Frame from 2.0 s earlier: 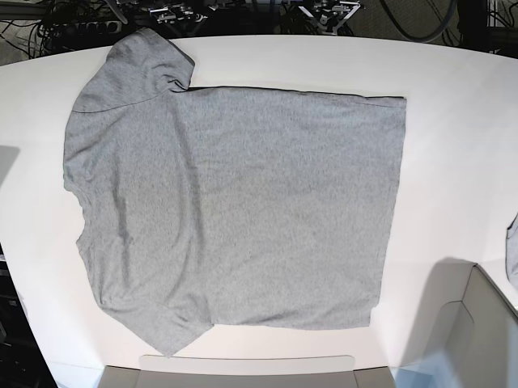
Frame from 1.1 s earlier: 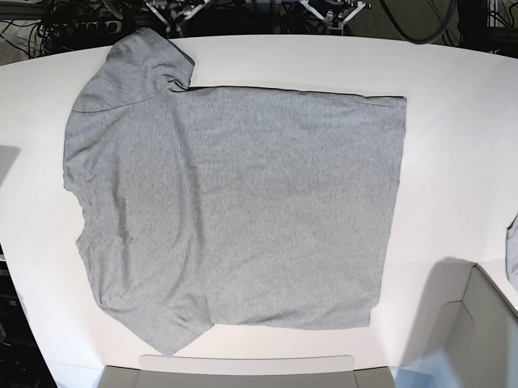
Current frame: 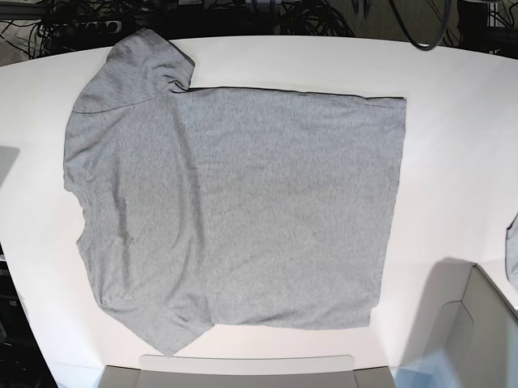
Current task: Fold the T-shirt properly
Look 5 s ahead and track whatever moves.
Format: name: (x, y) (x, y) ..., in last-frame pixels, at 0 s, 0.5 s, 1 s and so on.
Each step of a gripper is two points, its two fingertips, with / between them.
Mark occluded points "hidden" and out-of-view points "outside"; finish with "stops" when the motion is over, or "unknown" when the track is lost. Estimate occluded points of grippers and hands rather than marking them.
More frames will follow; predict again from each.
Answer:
grey T-shirt: (224, 200) (224, 200) (224, 200) (224, 200) (224, 200) (224, 200) (224, 200) (223, 199) (226, 188) (236, 178) (236, 191)
robot's left gripper: (363, 4)/(358, 3) (364, 8)/(358, 7) (364, 8)/(358, 7) (368, 14)/(362, 13) (412, 71)/(398, 71) (410, 105)/(403, 110) (397, 98)/(391, 103) (378, 100)/(376, 101) (394, 78)/(393, 78) (406, 69)/(405, 69) (412, 100)/(411, 100)
robot's right gripper: (156, 6)/(150, 6) (107, 36)/(95, 34) (106, 53)/(95, 49) (109, 78)/(99, 74) (116, 79)/(106, 75) (116, 79)/(106, 75) (117, 79)/(107, 75) (127, 71)/(125, 70) (111, 67)/(111, 67) (92, 69)/(91, 69) (97, 109)/(97, 109)

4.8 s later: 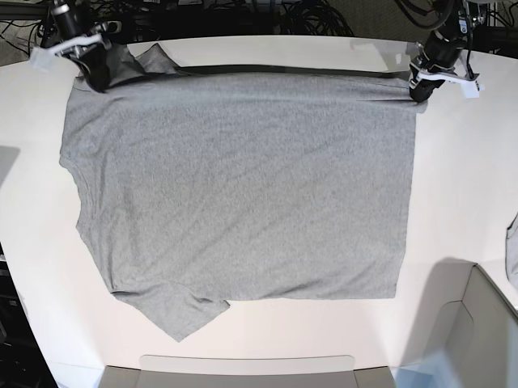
grey T-shirt: (236, 185) (237, 202) (239, 217) (239, 221) (239, 221) (239, 221) (239, 221) (239, 209) (240, 195) (245, 176) (251, 158)
robot's left gripper: (410, 91)/(409, 91) (410, 130)/(409, 131) (414, 167)/(414, 168) (406, 178)/(406, 179) (415, 182)/(406, 190) (417, 179)/(410, 185) (368, 162)/(367, 163) (369, 131)/(369, 131) (371, 88)/(370, 88) (390, 54)/(389, 54) (393, 52)/(393, 52)
robot's right gripper: (100, 91)/(100, 91) (91, 145)/(90, 144) (89, 178)/(88, 178) (95, 197)/(94, 197) (105, 204)/(95, 203) (80, 225)/(62, 223) (105, 172)/(104, 172) (95, 154)/(93, 154) (109, 126)/(108, 126) (108, 109)/(106, 109) (84, 132)/(83, 132)

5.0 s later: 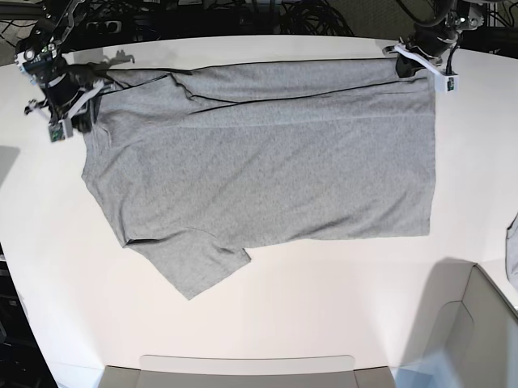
grey T-shirt: (251, 158) (251, 158) (251, 158) (251, 151) (249, 141) stops
robot's left gripper: (393, 52)/(393, 52) (413, 82)/(413, 82) (400, 101)/(399, 101) (402, 107)/(402, 107) (403, 114)/(403, 114) (386, 115)/(385, 115) (383, 125)/(383, 125) (404, 195)/(395, 197) (399, 211)/(389, 208) (395, 221)/(385, 219) (383, 224)/(373, 222)
robot's right gripper: (84, 132)/(83, 132) (99, 189)/(97, 190) (131, 216)/(130, 216) (120, 157)/(118, 157) (89, 208)/(69, 214) (114, 230)/(98, 233) (144, 231)/(129, 232) (155, 228)/(140, 229) (154, 226)/(140, 227) stops

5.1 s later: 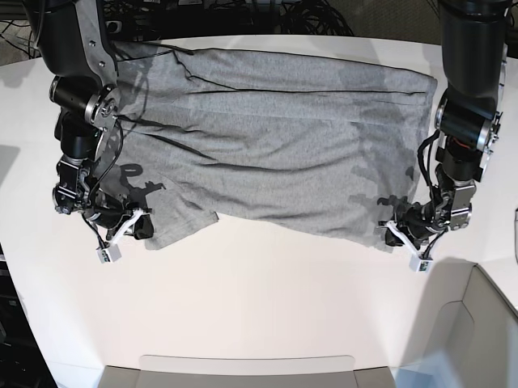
grey T-shirt: (249, 142) (249, 142) (250, 145) (250, 153) (246, 151) (247, 137) (246, 131) (245, 124) (242, 119) (239, 117) (237, 116)
robot's left gripper: (383, 223)/(379, 223) (398, 222)/(397, 222) (413, 222)/(412, 222) (419, 226)/(418, 226) (420, 199)/(419, 199) (423, 176)/(423, 176) (435, 156)/(435, 156) (437, 131)/(436, 131) (436, 115)/(435, 115) (436, 101)/(429, 99) (431, 114)/(417, 110)
robot's right gripper: (148, 223)/(146, 224) (147, 231)/(146, 231) (142, 257)/(141, 257) (120, 276)/(119, 276) (111, 246)/(111, 246) (96, 210)/(95, 210) (93, 184)/(92, 185) (81, 164)/(80, 164) (79, 133)/(78, 134) (85, 114)/(84, 114) (85, 114)/(83, 115)

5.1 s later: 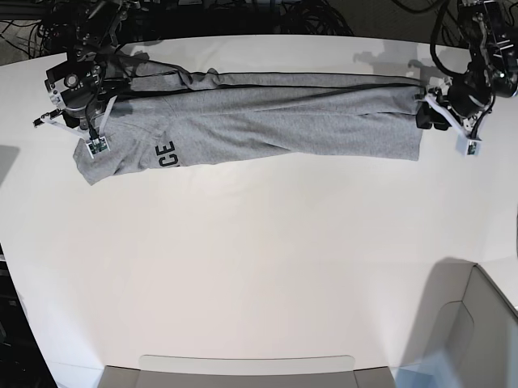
grey T-shirt: (236, 116) (236, 116) (234, 120) (256, 122) (266, 120) (259, 118) (253, 118) (248, 118) stops
robot's left gripper: (431, 119)/(415, 115) (418, 106)/(403, 101) (376, 103)/(373, 102) (440, 115)/(437, 114) (443, 135)/(439, 134) (378, 123)/(374, 124) (311, 120)/(307, 121) (316, 126)/(300, 130) (315, 126)/(304, 128) (335, 121)/(324, 123) (333, 120)/(322, 122)
robot's right gripper: (85, 115)/(83, 116) (84, 115)/(82, 116) (84, 115)/(82, 116) (93, 130)/(90, 130) (92, 136)/(89, 137) (91, 137)/(89, 138) (91, 138)/(88, 138) (90, 140)/(87, 141) (96, 141)/(93, 142) (121, 169)/(118, 169) (138, 119)/(136, 119)

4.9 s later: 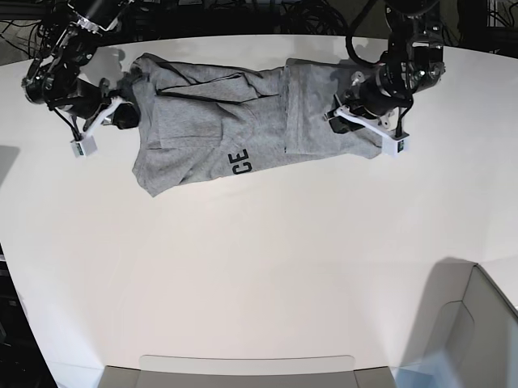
grey T-shirt: (248, 118) (248, 118) (248, 118) (246, 120) (257, 119) (256, 120) (256, 120) (256, 120) (256, 120) (260, 118) (269, 111)
robot's left gripper: (334, 120)/(323, 123) (334, 118)/(322, 120) (334, 113)/(322, 115) (333, 114)/(322, 116) (333, 113)/(322, 115) (334, 109)/(323, 111) stops
robot's right gripper: (137, 124)/(135, 124) (135, 121)/(133, 121) (128, 120)/(126, 120) (131, 130)/(129, 130) (196, 133)/(195, 134) (145, 154)/(144, 154) (122, 153)/(115, 154) (134, 164)/(115, 167) (185, 156)/(168, 156) (218, 139)/(200, 144) (216, 130)/(214, 131)

